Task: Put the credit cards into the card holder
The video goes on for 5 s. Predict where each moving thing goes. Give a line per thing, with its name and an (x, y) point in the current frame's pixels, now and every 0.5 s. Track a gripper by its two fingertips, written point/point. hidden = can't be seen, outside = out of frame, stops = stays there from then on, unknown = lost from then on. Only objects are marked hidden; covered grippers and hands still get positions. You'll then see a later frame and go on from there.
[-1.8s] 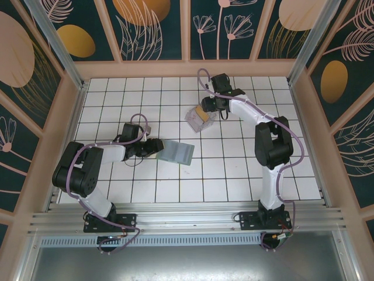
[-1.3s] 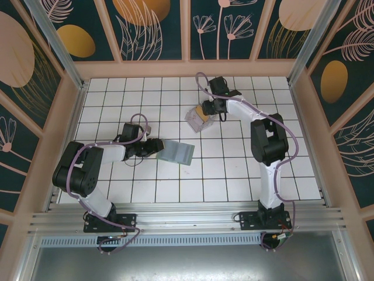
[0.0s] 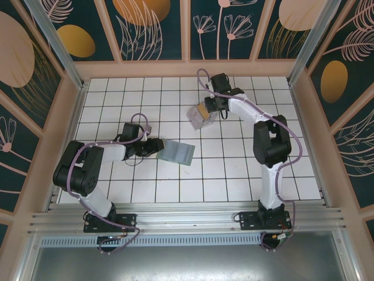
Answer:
pale green card holder: (176, 152) (177, 152) (179, 153) (182, 155) (183, 157) (185, 157) stops
white patterned credit card: (208, 108) (207, 107) (201, 116) (189, 151) (190, 153) (190, 155) (189, 155) (188, 156) stops
robot's left gripper: (159, 149)/(164, 146) (159, 149)/(164, 147) (160, 153)/(162, 152) (165, 157)/(165, 157) (166, 159)/(167, 158) (167, 159)/(167, 159) stops
robot's right gripper: (211, 105)/(212, 105) (210, 99)/(211, 99) (205, 117)/(205, 117) (193, 153)/(193, 153) (194, 153)/(194, 153) (194, 155)/(194, 155) (193, 156)/(193, 156) (191, 157)/(192, 157) (190, 155)/(190, 155) (184, 155)/(184, 156) (185, 157)/(190, 158)

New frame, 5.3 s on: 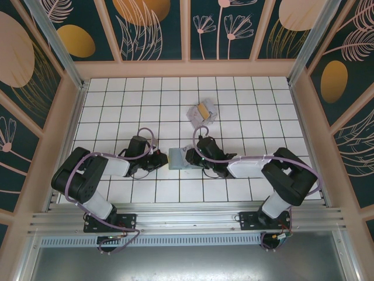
pale green card holder: (186, 159) (186, 159) (186, 159) (186, 159) (185, 160) (185, 160) (185, 160) (185, 160) (185, 160) (184, 159) (179, 153)
white patterned credit card: (186, 156) (186, 156) (185, 157) (183, 158) (181, 158) (181, 159) (180, 159) (178, 158) (177, 159) (178, 159) (176, 156)
robot's left gripper: (169, 161)/(169, 161) (169, 161)/(169, 161) (169, 161)/(169, 161) (168, 161)/(169, 161) (168, 162)/(168, 161) (168, 162)/(168, 162) (168, 162)/(168, 162) (168, 162)/(168, 161) (164, 161)/(170, 158) (164, 139)/(169, 137) (164, 156)/(167, 155)
robot's right gripper: (188, 154)/(192, 155) (190, 153)/(191, 153) (189, 154)/(189, 154) (188, 158)/(188, 158) (183, 158)/(183, 158) (185, 159)/(191, 160) (188, 157)/(189, 157) (184, 158)/(185, 158) (187, 157)/(188, 157) (193, 172)/(195, 172) (193, 157)/(194, 157)

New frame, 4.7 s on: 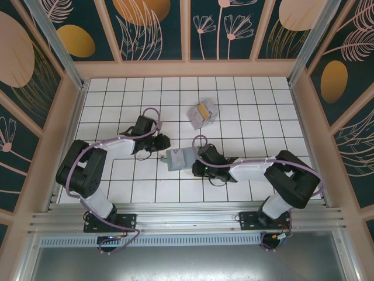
pale green card holder: (184, 159) (175, 150) (168, 149) (167, 152) stops
white patterned credit card: (178, 159) (174, 154) (169, 150) (172, 152) stops
robot's left gripper: (165, 145)/(169, 144) (163, 162)/(166, 161) (173, 167)/(176, 166) (183, 158)/(187, 157) (176, 141)/(182, 140) (151, 145)/(158, 142) (146, 148)/(153, 145) (149, 153)/(155, 149) stops
robot's right gripper: (195, 169)/(196, 169) (188, 149)/(189, 149) (173, 141)/(175, 141) (183, 129)/(185, 129) (207, 103)/(215, 103) (213, 100)/(223, 101) (208, 105)/(218, 105) (205, 108)/(215, 108) (209, 107)/(218, 107) (210, 104)/(220, 104) (209, 107)/(218, 107)

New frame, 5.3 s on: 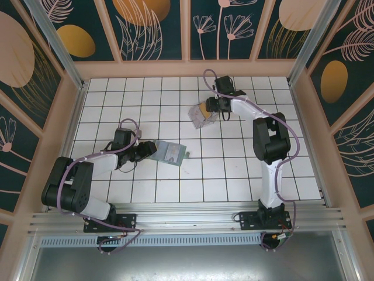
white patterned credit card: (210, 107) (212, 107) (212, 107) (212, 107) (212, 106) (213, 106) (213, 106) (213, 105) (214, 104) (215, 103) (216, 99)
robot's right gripper: (210, 107)/(219, 107) (213, 104)/(221, 104) (212, 104)/(221, 104) (211, 106)/(220, 106) (213, 106)/(221, 106) (214, 106)/(220, 105) (214, 106)/(222, 105) (216, 104)/(223, 103) (218, 103)/(220, 103) (218, 102)/(220, 102) (217, 96)/(217, 96)

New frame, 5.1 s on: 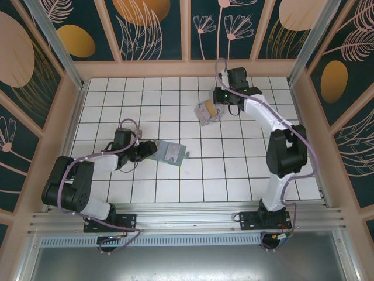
pale green card holder: (167, 152) (167, 152) (167, 152) (179, 156) (181, 156) (181, 156) (181, 156) (181, 156) (182, 155) (182, 155) (178, 152)
white patterned credit card: (172, 153) (172, 153) (172, 153) (186, 155) (187, 155) (187, 154) (187, 154) (188, 154) (189, 154) (188, 153) (184, 149)
white patterned credit card: (216, 98) (186, 135) (174, 151) (184, 149) (185, 152) (184, 153) (183, 155) (183, 157) (182, 159) (181, 154) (176, 152)
robot's left gripper: (151, 152)/(157, 148) (150, 140)/(156, 137) (152, 150)/(156, 148) (163, 160)/(167, 158) stops
robot's right gripper: (215, 96)/(216, 96) (189, 132)/(189, 132) (180, 149)/(180, 149) (187, 147)/(188, 147) (187, 152)/(187, 152) (185, 152)/(185, 152) (187, 154)/(187, 154) (186, 155)/(186, 155) (186, 160)/(186, 160) (185, 154)/(185, 154) (179, 151)/(180, 151)

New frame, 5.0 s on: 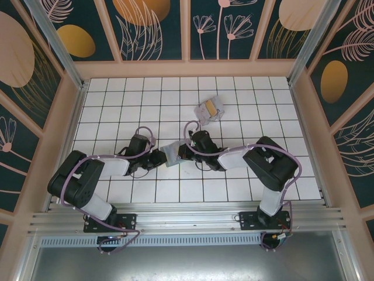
robot's left gripper: (165, 160)/(167, 159) (165, 160)/(167, 159) (164, 158)/(165, 157) (160, 153)/(162, 152) (164, 151)/(167, 150) (165, 153)/(168, 152) (166, 152)/(168, 151) (163, 152)/(166, 151) (160, 152)/(164, 151) stops
robot's right gripper: (179, 151)/(179, 151) (176, 151)/(176, 151) (173, 151)/(175, 151) (183, 146)/(190, 146) (188, 148)/(194, 148) (187, 150)/(193, 151) (184, 150)/(190, 150) (178, 147)/(184, 147) (175, 146)/(181, 147) (173, 146)/(179, 147) (166, 150)/(171, 150)

